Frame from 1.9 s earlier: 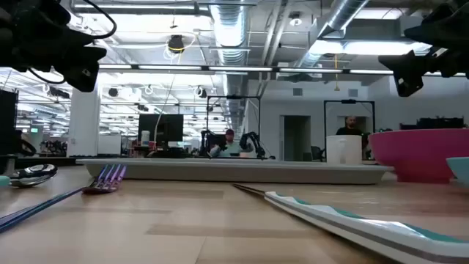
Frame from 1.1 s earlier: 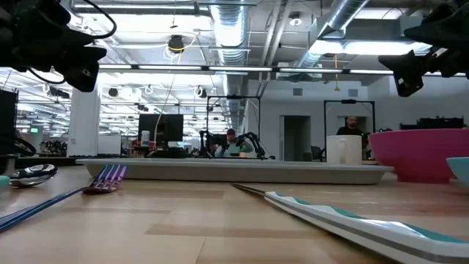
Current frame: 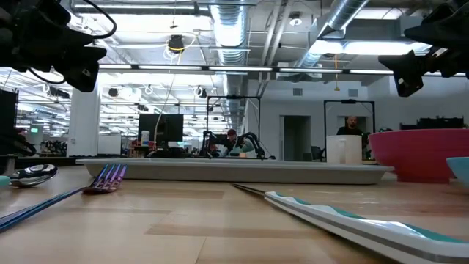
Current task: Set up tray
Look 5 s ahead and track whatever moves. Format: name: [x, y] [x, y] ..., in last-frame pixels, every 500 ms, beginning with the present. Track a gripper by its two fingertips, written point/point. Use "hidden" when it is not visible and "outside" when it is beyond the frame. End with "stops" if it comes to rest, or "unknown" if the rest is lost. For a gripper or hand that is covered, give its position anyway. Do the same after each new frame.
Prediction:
white mug: [344, 153] [344, 153] [344, 153] [344, 153] [344, 153] [344, 153] [344, 153] [344, 153] [344, 153] [340, 148] [323, 128]
robot's left gripper: [104, 50]/[92, 40] [104, 50]/[92, 40] [104, 50]/[92, 40] [104, 51]/[92, 40] [104, 51]/[92, 40] [104, 50]/[92, 39] [105, 49]/[93, 37] [109, 52]/[100, 40] [116, 58]/[110, 47] stops
robot's right gripper: [403, 38]/[379, 61] [403, 38]/[379, 61] [387, 44]/[370, 62] [367, 35]/[362, 62] [363, 16]/[359, 41] [321, 33]/[330, 50] [325, 69]/[343, 74] [325, 110]/[342, 111] [325, 133]/[341, 132] [329, 143]/[339, 141] [326, 130]/[326, 130]

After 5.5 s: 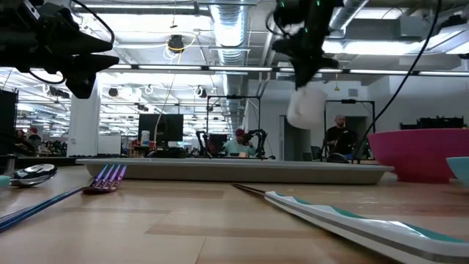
white mug: [306, 108] [299, 126] [292, 145] [298, 149] stops
robot's right gripper: [297, 90]/[297, 90] [293, 105]/[293, 105] [282, 129]/[282, 129] [289, 133]/[289, 133] [284, 136]/[285, 136] [287, 137]/[289, 137] [283, 118]/[290, 118] [316, 39]/[326, 47] [384, 7]/[403, 14] outside outside

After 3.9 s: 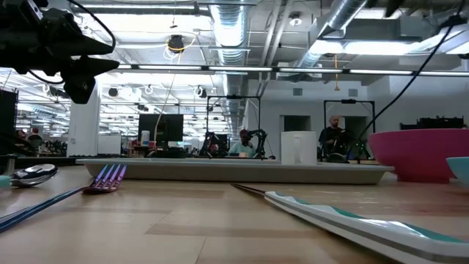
teal plate: [463, 171] [463, 171] [463, 171] [463, 171] [463, 171] [463, 171] [461, 164] [437, 127] [385, 123] [334, 120] [304, 132]
robot's right gripper: [373, 9]/[389, 17] outside outside outside outside outside outside [468, 79]/[468, 79] [337, 68]/[337, 68] [288, 87]/[288, 87] [268, 109]/[268, 109]

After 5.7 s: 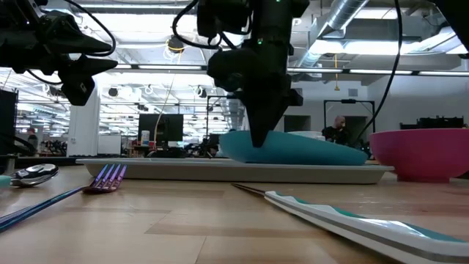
teal plate: [292, 150] [287, 157] stops
pink bowl: [424, 154] [424, 154] [424, 154] [424, 154] [424, 154] [424, 154] [424, 154] [424, 154] [422, 149] [415, 126] [363, 106]
robot's left gripper: [116, 63]/[111, 50] [117, 64]/[113, 52] [117, 64]/[113, 51] [118, 65]/[114, 52] [123, 70]/[121, 59] stops
robot's right gripper: [259, 145]/[259, 145] [249, 146]/[252, 147] [232, 123]/[246, 129] [308, 39]/[320, 49] [396, 77]/[419, 83] [432, 92]/[436, 96] [417, 122]/[415, 124] [410, 131]/[409, 132] [416, 138]/[416, 137] [418, 121]/[418, 121] [348, 56]/[348, 57]

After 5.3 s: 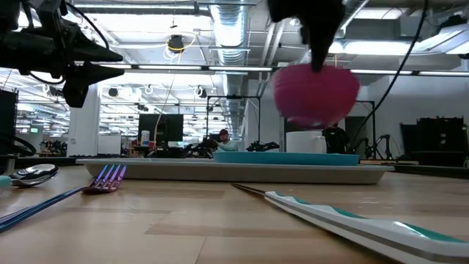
pink bowl: [315, 95] [295, 119] [291, 133] [289, 139] stops
robot's left gripper: [123, 71]/[122, 61] [123, 71]/[122, 61] [124, 72]/[122, 62] [124, 74]/[123, 63] [124, 74]/[123, 63] [123, 73]/[122, 62] [119, 60]/[117, 48] [60, 87]/[54, 79] outside outside outside
robot's right gripper: [317, 71]/[317, 71] [291, 97]/[291, 97] [283, 109]/[283, 109] [285, 125]/[285, 125] [281, 118]/[282, 120] outside/[250, 15] outside outside outside outside outside

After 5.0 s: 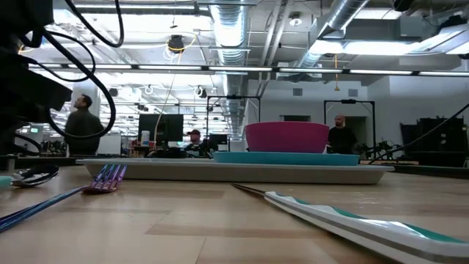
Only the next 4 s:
dark cloth napkin: hidden hidden [11, 158] [33, 149] [67, 152] [85, 155] [155, 156] [173, 156] [173, 157]
teal-handled spoon: [25, 177] [25, 177] [26, 177] [29, 177] [41, 179] [45, 180] stops
robot's left gripper: outside outside [10, 146]/[10, 146] [64, 131]/[64, 131] [108, 130]/[108, 130] [148, 141]/[148, 141] [190, 148]/[190, 148] [188, 155]/[188, 155] [190, 154]/[190, 154]

